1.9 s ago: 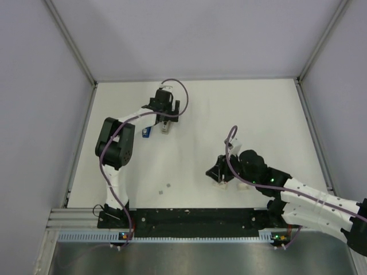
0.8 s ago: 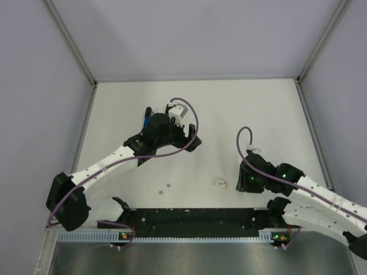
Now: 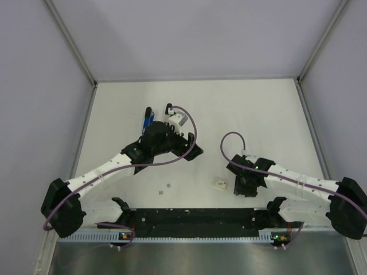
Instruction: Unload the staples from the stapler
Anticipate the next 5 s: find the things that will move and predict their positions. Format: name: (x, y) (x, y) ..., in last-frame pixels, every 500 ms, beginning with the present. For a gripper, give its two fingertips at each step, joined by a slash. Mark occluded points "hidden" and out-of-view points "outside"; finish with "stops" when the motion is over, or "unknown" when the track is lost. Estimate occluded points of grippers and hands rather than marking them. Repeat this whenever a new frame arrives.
white staple box tray: hidden hidden (246, 183) (246, 183) (246, 183) (246, 183) (246, 183) (246, 183) (246, 183) (243, 180) (232, 159)
robot's right gripper: (238, 194)/(245, 195) (236, 189)/(243, 191) (229, 170)/(236, 171) (235, 162)/(242, 164) (241, 181)/(248, 183) (237, 183)/(244, 184) (239, 179)/(245, 180) (240, 180)/(245, 181) (242, 182)/(244, 182) (242, 181)/(242, 181) (227, 155)/(227, 155)

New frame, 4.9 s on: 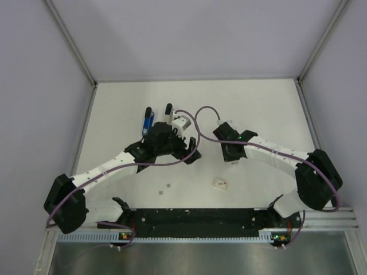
white staple box tray: (234, 159) (222, 155) (221, 156) (221, 157) hidden hidden (221, 157) stops
robot's left gripper: (186, 146)/(201, 155) (179, 145)/(194, 155) (169, 148)/(183, 159) (163, 149)/(179, 158) (161, 165)/(177, 168) (155, 174)/(171, 174) (146, 165)/(162, 163) (142, 162)/(150, 162) (132, 158)/(140, 158) (130, 158)/(138, 158) (129, 158)/(137, 159)
robot's right gripper: (230, 158)/(230, 158) (218, 155)/(219, 155) (216, 160)/(219, 156) (212, 151)/(217, 147) (191, 168)/(198, 163) (192, 177)/(198, 171) (177, 187)/(185, 182) (157, 189)/(166, 185) (154, 198)/(164, 195) (155, 194)/(165, 191) (155, 193)/(162, 191)

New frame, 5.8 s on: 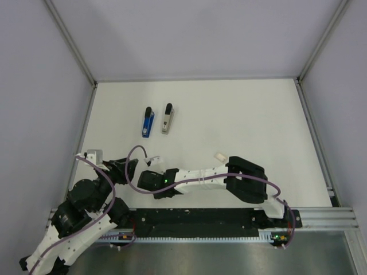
robot's right gripper: (158, 193)/(160, 192) (159, 192)/(161, 192) (181, 170)/(183, 170) (212, 157)/(214, 157) (218, 153)/(220, 154) (220, 153)/(222, 154) (219, 153)/(222, 154) (218, 153)/(221, 155) (220, 165)/(223, 166) (223, 163)/(226, 164) (224, 158)/(227, 159)

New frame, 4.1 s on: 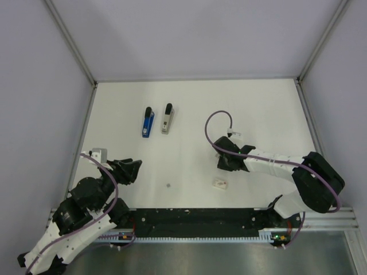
robot's right gripper: (220, 165)/(223, 166) (224, 162)/(226, 163) (224, 159)/(226, 159) (215, 158)/(218, 158) (174, 179)/(179, 176) (164, 186)/(171, 183) (163, 187)/(170, 183) (165, 187)/(170, 184) (168, 185)/(170, 184) (179, 180)/(181, 179) (209, 154)/(211, 154)

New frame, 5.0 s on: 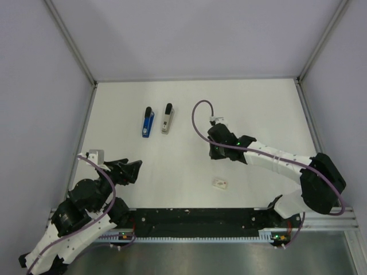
white staple box tray: hidden (220, 155) (220, 155) (220, 155) (220, 155) (220, 155) (220, 155) (220, 155) (222, 154) (226, 157) (230, 169)
small grey staple strip: hidden (219, 156) (219, 156) (219, 156) (219, 156) (219, 156) (219, 156) (219, 156) (221, 154) (225, 158) (229, 170)
small grey staple strip: hidden hidden hidden hidden (220, 156) (220, 156) (220, 156) (220, 156) (222, 154) (226, 158) (230, 170)
robot's left gripper: (127, 159)/(141, 160) (128, 159)/(141, 160) (128, 159)/(141, 160) (128, 159)/(142, 160) (131, 159)/(145, 161) (146, 163)/(160, 166) (151, 161)/(165, 165) (154, 161)/(168, 165) (157, 162)/(171, 166) (168, 164)/(181, 168) (191, 172)/(202, 177)
robot's right gripper: (211, 154)/(213, 154) (220, 153)/(222, 152) (219, 155)/(221, 155) (218, 155)/(222, 154) (220, 149)/(225, 148) (226, 150)/(230, 149) (224, 153)/(228, 152) (225, 153)/(227, 153) (226, 153)/(226, 153) (233, 153)/(234, 153) (234, 170)/(235, 170)

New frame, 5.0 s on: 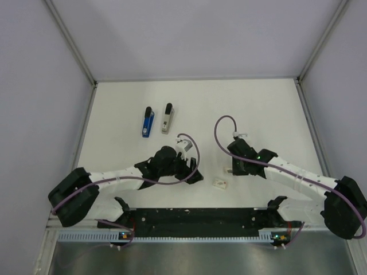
white staple box sleeve: (220, 183) (220, 183) (220, 184) (220, 185) (221, 185) (221, 185) (221, 186) (215, 180) (206, 176) stops
white staple box tray: (230, 170) (234, 171) (236, 173) (236, 173) (236, 173) (237, 174) (237, 175) (236, 175) (231, 175) (225, 175) (221, 174)
small grey staple strip: (229, 171) (234, 172) (236, 174) (236, 174) (236, 174) (237, 176) (237, 176) (236, 176) (231, 176) (225, 175) (221, 175)
small grey staple strip: (231, 171) (235, 172) (237, 174) (237, 174) (237, 174) (237, 176) (237, 176) (237, 176) (231, 176) (226, 175) (222, 175)
robot's left gripper: (192, 172)/(203, 178) (209, 176)/(217, 180) (215, 179)/(221, 182) (216, 181)/(220, 183) (214, 180)/(219, 183) (215, 181)/(219, 183) (217, 183)/(218, 184) (213, 178)/(213, 178) (201, 173)/(201, 173) (197, 175)/(200, 175) (194, 172)/(199, 172)
robot's right gripper: (235, 171)/(235, 171) (240, 172)/(241, 172) (242, 174)/(243, 174) (243, 174)/(243, 174) (243, 174)/(243, 174) (243, 175)/(243, 175) (243, 175)/(243, 175) (243, 176)/(243, 176) (237, 176)/(238, 176) (230, 175)/(230, 175) (227, 175)/(227, 175)

